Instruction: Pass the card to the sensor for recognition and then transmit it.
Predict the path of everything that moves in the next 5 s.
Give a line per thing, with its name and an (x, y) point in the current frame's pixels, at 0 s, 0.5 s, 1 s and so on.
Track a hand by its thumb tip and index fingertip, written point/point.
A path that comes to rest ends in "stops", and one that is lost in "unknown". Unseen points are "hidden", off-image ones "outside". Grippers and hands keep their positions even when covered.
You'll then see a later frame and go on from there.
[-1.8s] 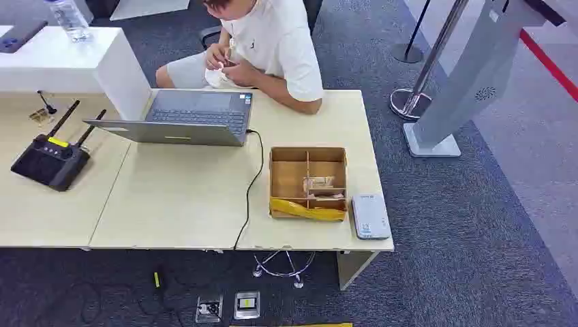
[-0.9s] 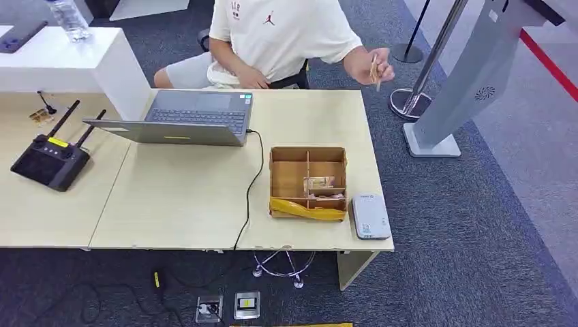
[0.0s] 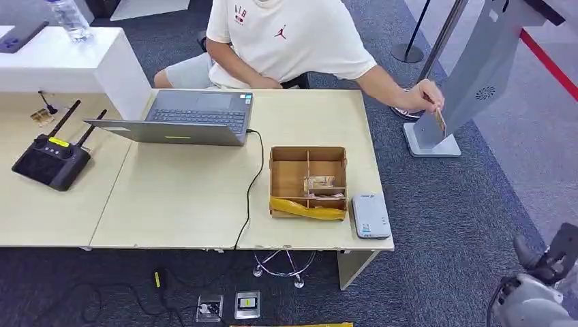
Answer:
tan printed card: (440, 120) (440, 92) (429, 100) (398, 96) (398, 101) (402, 125) (368, 133) (344, 150) (348, 162) (357, 161) (365, 160)
human hand on the right: (433, 108)/(442, 107) (424, 85)/(430, 82) (414, 96)/(417, 91) (385, 91)/(389, 87) (384, 94)/(387, 89) (384, 116)/(389, 113) (352, 121)/(358, 121) (328, 135)/(336, 139) (319, 139)/(324, 143) (308, 124)/(308, 128) (296, 110)/(291, 112)
silver robot hand: (518, 237)/(573, 244) (489, 153)/(553, 133) (448, 136)/(501, 97) (500, 150)/(559, 138) (458, 150)/(513, 106) (420, 146)/(455, 93) (372, 152)/(392, 95) (342, 166)/(355, 103) (346, 171)/(356, 115) (358, 167)/(364, 130) (370, 164)/(373, 145)

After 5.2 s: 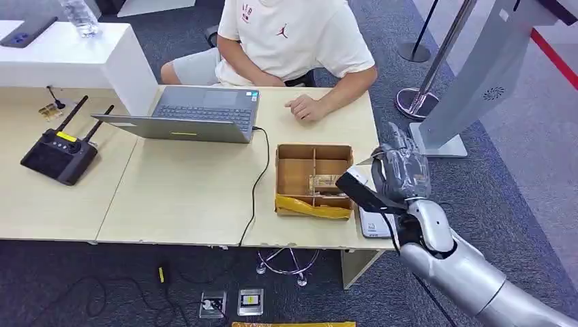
tan printed card: (368, 160) (389, 177) (402, 193) (392, 202) (381, 212) (379, 216) (383, 201) (390, 173) (387, 137) (369, 115) (329, 112)
human hand on the right: (292, 104)/(284, 106) (292, 106)/(284, 109) (292, 108)/(284, 111) (292, 108)/(284, 112) (292, 108)/(284, 112) (292, 108)/(285, 112) (297, 110)/(293, 116) (305, 112)/(305, 122) (348, 112)/(360, 106) (363, 111)/(378, 100) (333, 110)/(338, 110)
silver robot hand: (375, 163)/(377, 151) (390, 182)/(396, 171) (401, 199)/(408, 189) (392, 207)/(395, 196) (382, 216)/(381, 204) (381, 221)/(378, 210) (385, 205)/(383, 193) (391, 177)/(393, 164) (390, 143)/(390, 125) (378, 127)/(377, 98) (351, 137)/(352, 89)

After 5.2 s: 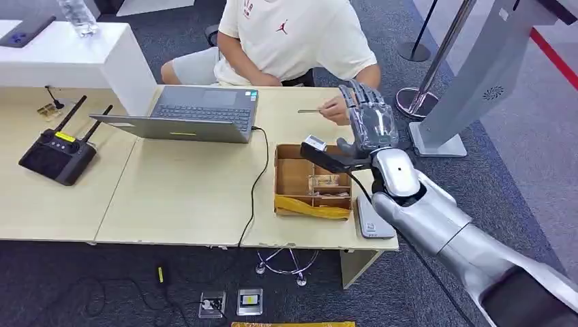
tan printed card: (312, 111) (319, 118) stops
human hand on the right: (321, 109)/(322, 114) (316, 120)/(314, 126) (312, 132)/(309, 138) stops
silver robot hand: (340, 141)/(342, 86) (359, 162)/(366, 104) (383, 185)/(393, 126) (402, 217)/(411, 161) (403, 239)/(409, 183) (371, 234)/(374, 180) (339, 221)/(343, 169) (328, 217)/(333, 165) (327, 216)/(334, 167) (330, 215)/(337, 169) (333, 212)/(339, 175)

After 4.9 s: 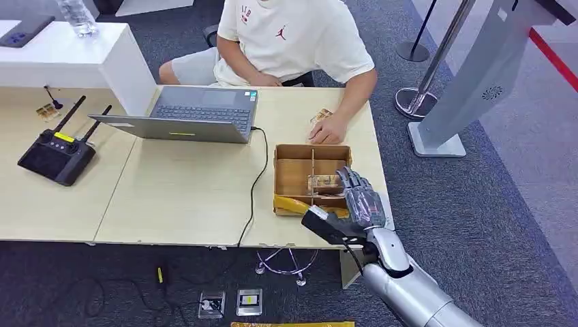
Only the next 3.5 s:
tan printed card: (331, 193) (330, 196) (334, 184) (343, 153) (349, 134) (355, 116) (361, 116) (366, 119)
human hand on the right: (312, 132)/(310, 138) (312, 132)/(310, 139) (316, 127)/(314, 135) (325, 116)/(324, 124) (331, 117)/(334, 125) (337, 119)/(343, 125) (340, 113)/(347, 121) (341, 107)/(349, 117)
silver robot hand: (331, 214)/(339, 171) (339, 202)/(339, 190) (342, 188)/(341, 176) (350, 154)/(347, 140) (355, 139)/(353, 124) (359, 124)/(359, 108) (363, 124)/(372, 85) (366, 126)/(384, 65)

